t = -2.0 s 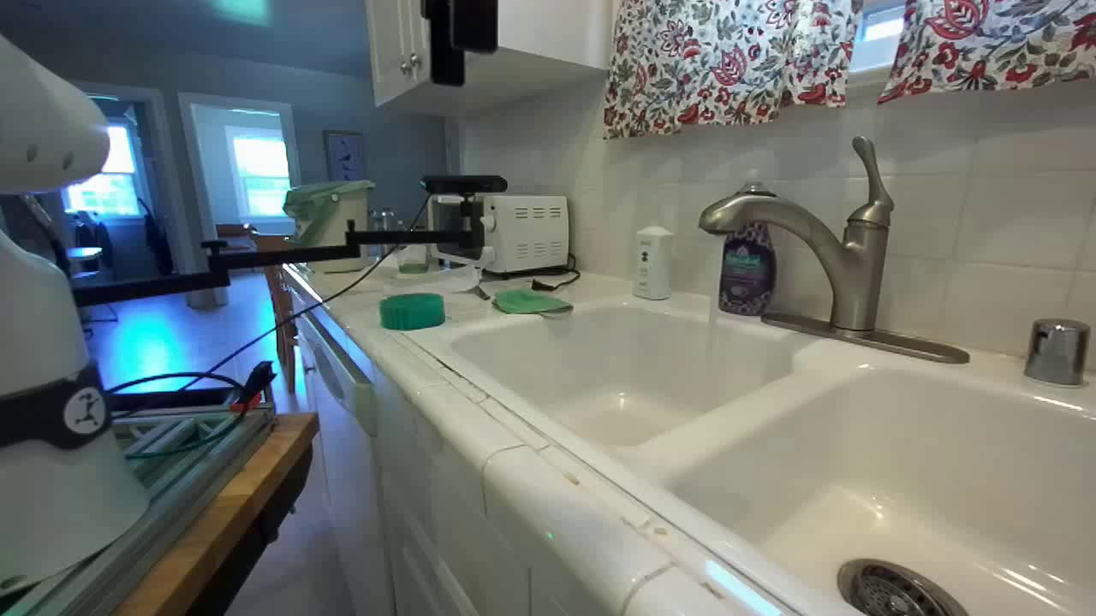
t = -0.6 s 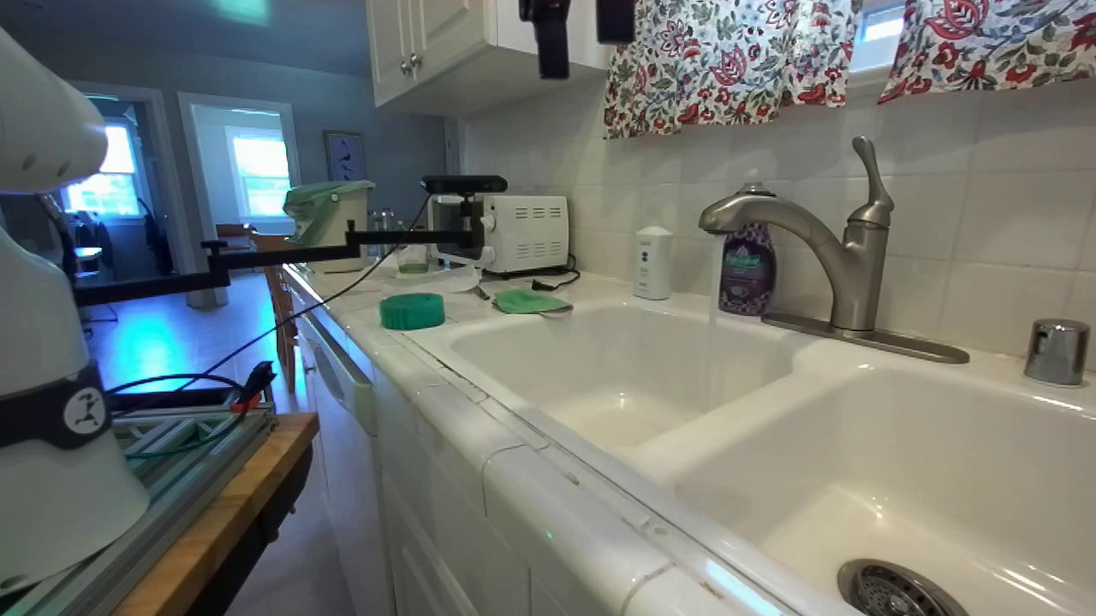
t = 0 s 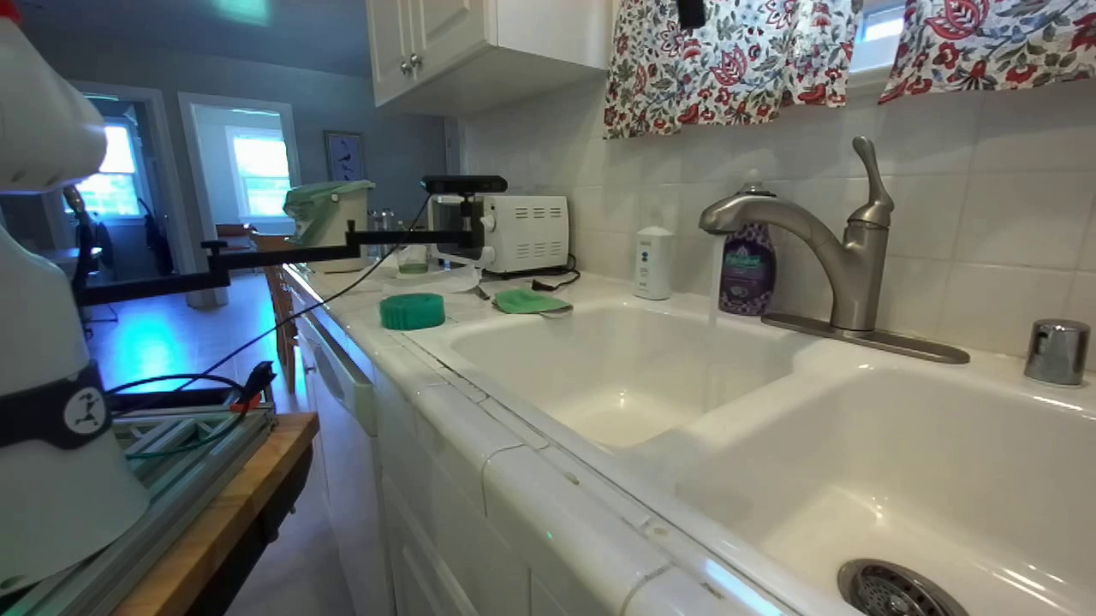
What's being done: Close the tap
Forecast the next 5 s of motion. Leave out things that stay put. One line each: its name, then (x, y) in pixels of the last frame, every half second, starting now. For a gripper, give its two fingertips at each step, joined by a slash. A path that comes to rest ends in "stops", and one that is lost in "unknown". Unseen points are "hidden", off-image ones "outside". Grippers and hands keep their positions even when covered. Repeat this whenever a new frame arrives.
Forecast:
gripper: outside/(698, 27) outside/(749, 40) (848, 62)/(750, 96) (851, 61)/(770, 104) (848, 81)/(780, 127) (850, 80)/(782, 127) (850, 85)/(784, 131) (881, 72)/(818, 120) (885, 85)/(827, 130) (881, 112)/(841, 143) (876, 124)/(843, 150)

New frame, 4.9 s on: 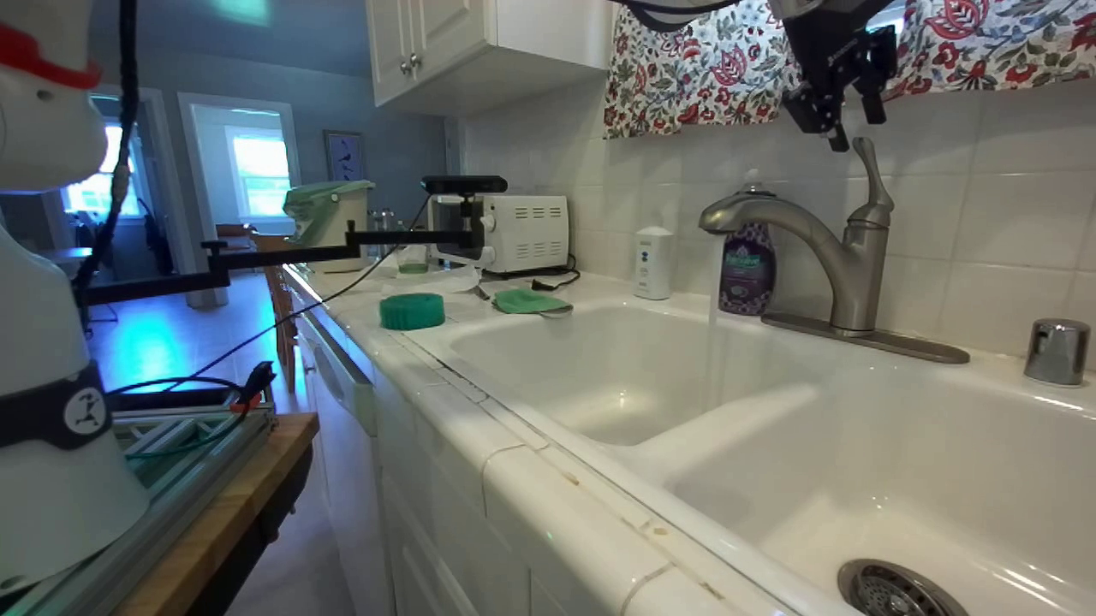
gripper: (877, 123)/(844, 149) (870, 133)/(845, 153) (865, 140)/(854, 149) (864, 140)/(856, 147) (860, 141)/(852, 148) (833, 151)/(825, 158) (814, 161)/(805, 167) (803, 158)/(781, 174) (781, 110)/(732, 138) (758, 78)/(695, 98) (758, 72)/(688, 91)

